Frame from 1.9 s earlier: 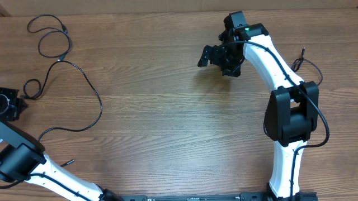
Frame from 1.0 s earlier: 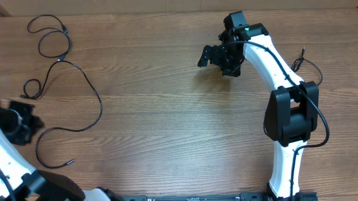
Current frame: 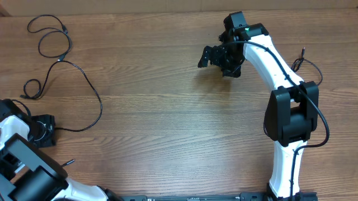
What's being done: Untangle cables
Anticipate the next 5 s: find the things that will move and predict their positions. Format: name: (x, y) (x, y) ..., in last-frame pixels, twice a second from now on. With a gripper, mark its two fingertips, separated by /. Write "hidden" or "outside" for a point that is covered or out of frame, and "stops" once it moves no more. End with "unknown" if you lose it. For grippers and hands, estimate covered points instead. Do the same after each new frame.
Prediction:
long black cable: (63, 109) (63, 109) (58, 109) (53, 109) (48, 104) (43, 99) (45, 99) (47, 99) stops
robot's left gripper: (57, 141)/(56, 127) (53, 141)/(52, 129) (46, 142)/(46, 141) (35, 131)/(35, 131) outside (9, 61)/(9, 61) (25, 76)/(25, 76) (14, 88)/(37, 71) (16, 87)/(37, 66) (75, 73)/(100, 60) (131, 76)/(159, 77)
robot's right gripper: (200, 66)/(222, 73) (200, 66)/(222, 73) (200, 66)/(222, 73) (200, 66)/(223, 74) (201, 67)/(223, 74) (201, 67)/(223, 74) (201, 67)/(223, 75) (201, 68)/(223, 75) (205, 69)/(227, 78) (265, 60)/(284, 78) (311, 65)/(326, 87)

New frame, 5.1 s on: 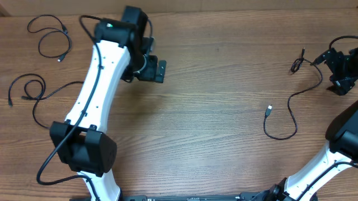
knotted black USB cable: (294, 95) (294, 95) (293, 95) (293, 95) (293, 95) (280, 90) (253, 95) (230, 97) (223, 98) (218, 100) (219, 99)
robot's left gripper: (134, 79)/(162, 81) (135, 80)/(163, 83) (135, 80)/(163, 83) (135, 80)/(163, 83) (135, 80)/(163, 83) (136, 77)/(164, 79) (156, 77)/(181, 71) (175, 74)/(191, 68) (180, 61)/(192, 54) (188, 63)/(201, 61) (185, 64)/(195, 63)
robot's right gripper: (313, 64)/(328, 86) (293, 53)/(310, 66) (290, 57)/(307, 69) (286, 56)/(299, 64) (289, 62)/(294, 65) (270, 53)/(270, 53) (231, 68)/(231, 68) (208, 77)/(208, 77) (200, 85)/(200, 85) (194, 90)/(194, 90) (197, 88)/(197, 88)

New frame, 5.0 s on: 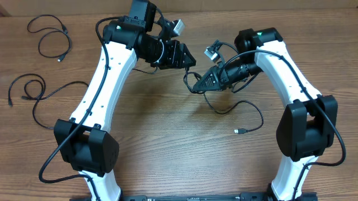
robot's left gripper: (185, 64)/(195, 63) (185, 64)/(193, 63) (186, 63)/(195, 62) (189, 64)/(196, 64) (192, 64)/(192, 64) (191, 69)/(191, 69) (191, 72)/(191, 72) (190, 76)/(191, 76) (180, 78)/(190, 79) (171, 65)/(177, 63) (185, 63)/(192, 62)
robot's right gripper: (197, 88)/(197, 88) (199, 86)/(199, 86) (199, 87)/(199, 87) (199, 88)/(199, 88) (199, 88)/(199, 88) (198, 86)/(198, 86) (196, 79)/(196, 79) (194, 75)/(194, 75) (193, 72)/(193, 72) stops

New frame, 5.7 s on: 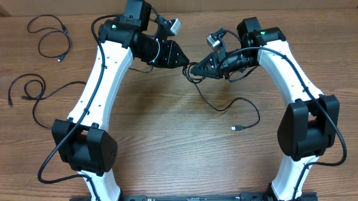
knotted black USB cable: (216, 94) (216, 94) (217, 93) (218, 92) (218, 91) (218, 89) (217, 89) (215, 87) (214, 84) (213, 80) (211, 77)
robot's left gripper: (185, 62)/(188, 62) (187, 65)/(187, 65) (186, 69)/(187, 69) (188, 70)/(188, 70) (188, 69)/(188, 70) (191, 64)/(191, 64) (187, 65)/(191, 65) (185, 68)/(188, 67) (185, 69)/(190, 68) (193, 69)/(193, 69) (187, 69)/(202, 68)
robot's right gripper: (193, 72)/(193, 72) (193, 72)/(193, 72) (192, 66)/(192, 66) (190, 62)/(190, 62) (190, 58)/(190, 58) (191, 57)/(191, 57) (191, 56)/(191, 56) (191, 55)/(191, 55) (190, 51)/(190, 51) (190, 50)/(190, 50) (189, 37)/(189, 37)

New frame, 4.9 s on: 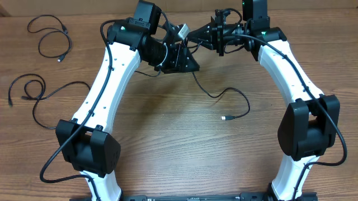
knotted black USB cable: (211, 77) (211, 77) (211, 77) (211, 77) (209, 77) (208, 77) (208, 77) (207, 77) (207, 76) (206, 82) (202, 91)
robot's left gripper: (190, 69)/(200, 68) (180, 62)/(189, 57) (167, 69)/(178, 58) (168, 66)/(179, 51) (169, 64)/(181, 48) (173, 64)/(184, 48) (174, 64)/(186, 48) (181, 65)/(193, 51) (166, 70)/(179, 58) (153, 71)/(167, 60) (149, 72)/(164, 61)
robot's right gripper: (189, 38)/(189, 38) (189, 36)/(189, 36) (190, 36)/(190, 36) (183, 38)/(183, 38) (182, 38)/(182, 38) (181, 36)/(181, 36) (181, 35)/(181, 35) (181, 34)/(181, 34) (182, 38)/(183, 40) (182, 43)/(187, 52) (188, 59)/(200, 69)

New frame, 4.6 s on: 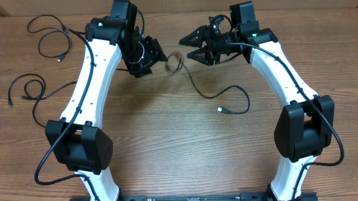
knotted black USB cable: (205, 84) (201, 93) (201, 93) (201, 93) (201, 94) (200, 84) (200, 81) (196, 86) (207, 101) (217, 111) (219, 113)
robot's left gripper: (153, 71)/(167, 60) (145, 74)/(161, 63) (139, 95)/(153, 87) (154, 94)/(165, 87) (155, 92)/(156, 92) (157, 68)/(157, 68) (160, 62)/(161, 62) (157, 66)/(157, 66) (171, 76)/(172, 76) (183, 86)/(183, 86) (184, 86)/(184, 86)
robot's right gripper: (182, 45)/(188, 55) (189, 60)/(206, 71) (200, 63)/(222, 73) (205, 67)/(227, 77) (207, 76)/(227, 85) (207, 85)/(225, 93) (206, 85)/(222, 91) (195, 87)/(213, 86) (196, 75)/(210, 64) (197, 87)/(208, 70) (199, 84)/(204, 74)

